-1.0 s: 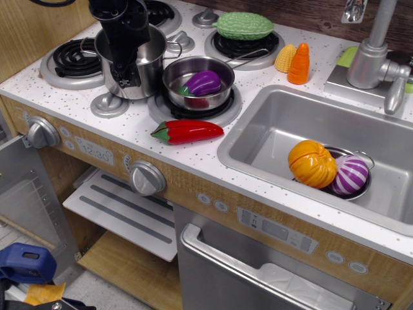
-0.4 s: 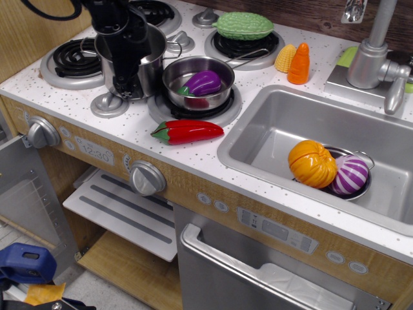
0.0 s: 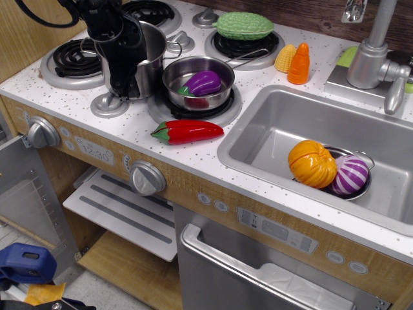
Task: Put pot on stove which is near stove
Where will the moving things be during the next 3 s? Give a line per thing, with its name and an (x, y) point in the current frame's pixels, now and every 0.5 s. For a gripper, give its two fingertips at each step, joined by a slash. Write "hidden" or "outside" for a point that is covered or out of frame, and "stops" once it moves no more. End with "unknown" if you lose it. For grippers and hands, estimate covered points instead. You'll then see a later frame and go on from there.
tall steel pot with two handles: (132, 60) (125, 56) (113, 49) (103, 43) (93, 37) (83, 31) (77, 27)
black robot gripper: (127, 97)/(130, 77) (121, 91)/(124, 81) (111, 84)/(114, 74) (98, 75)/(101, 66) (85, 67)/(88, 58) (72, 58)/(75, 50) (64, 53)/(67, 45)

